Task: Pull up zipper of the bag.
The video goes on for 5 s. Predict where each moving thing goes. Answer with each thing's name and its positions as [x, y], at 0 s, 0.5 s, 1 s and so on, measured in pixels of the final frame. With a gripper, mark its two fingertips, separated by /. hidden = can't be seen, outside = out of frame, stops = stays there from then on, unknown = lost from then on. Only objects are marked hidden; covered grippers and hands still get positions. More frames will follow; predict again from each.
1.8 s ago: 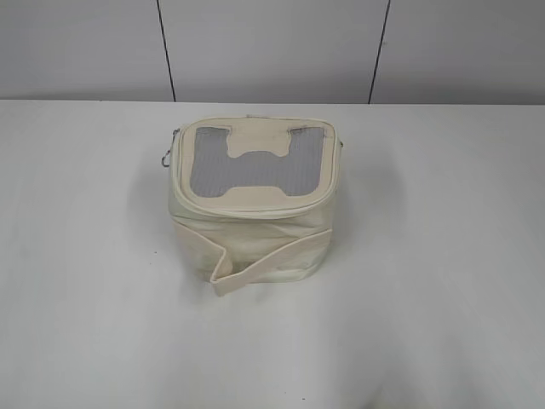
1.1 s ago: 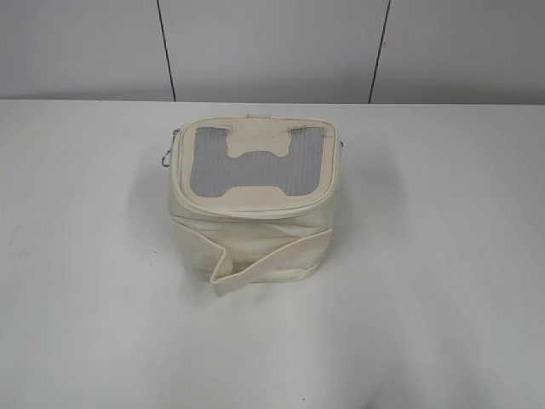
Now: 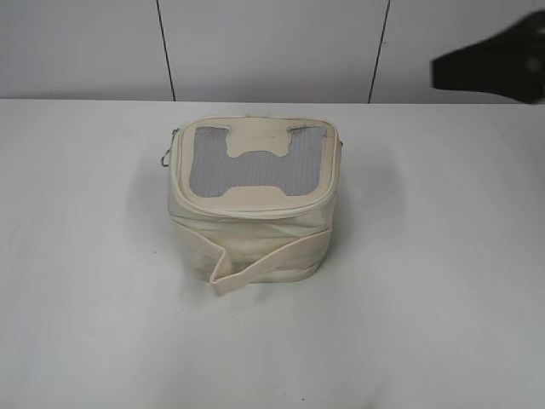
metal ring zipper pull: [169, 152] [169, 152] [167, 149] [165, 146] [164, 146] [164, 145] [165, 144] [156, 152] [179, 211] [230, 236] [249, 234]
metal ring zipper pull: [341, 147] [341, 147] [340, 149] [340, 156] stops
robot's left gripper: outside outside outside [39, 120]/[54, 124] [110, 134]/[122, 155] [152, 144]/[161, 171] [173, 146]/[176, 154] [161, 170]/[161, 170] [155, 225]/[155, 225] [263, 260]/[263, 260] [172, 172]/[189, 186]
robot's right gripper: [423, 70]/[446, 61] [243, 92]/[254, 86] [216, 129]/[227, 124] [218, 132]/[220, 131] [218, 132]/[220, 131] [218, 132]/[220, 131] [218, 132]/[219, 131] [217, 132]/[219, 131] [215, 130]/[217, 130] [213, 130]/[218, 130] [266, 86]/[283, 92]

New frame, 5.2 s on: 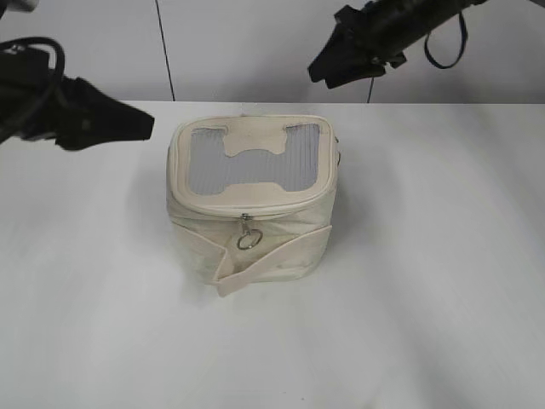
metal ring zipper pull: [338, 155] [338, 155] [338, 155] [338, 155] [339, 156] [344, 159] [355, 189] [261, 235] [263, 236] stops
robot's left gripper: [132, 121]/[150, 130] [251, 80]/[261, 89] [262, 121]/[271, 135] [262, 133]/[263, 135] [263, 133]/[264, 134] [263, 133]/[264, 134] [264, 133]/[265, 134] [265, 132]/[267, 133] [263, 117]/[272, 119] [186, 37]/[200, 41] outside/[11, 86]
robot's right gripper: [309, 76]/[323, 83] [375, 131]/[388, 134] [368, 146]/[394, 142] [357, 167]/[379, 151] [322, 168]/[341, 152] [332, 173]/[332, 172] [358, 217]/[358, 216] [240, 264]/[241, 264] [287, 271]/[321, 259] [392, 231]/[428, 230] [504, 269]/outside

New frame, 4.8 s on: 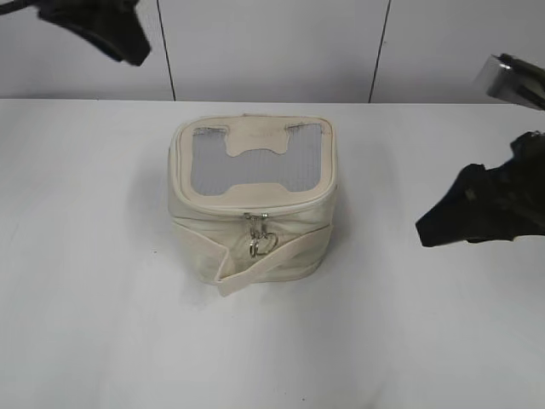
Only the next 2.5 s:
robot's left gripper: [122, 51]/[138, 56] outside stops
robot's right gripper: [424, 234]/[463, 233] outside outside stops

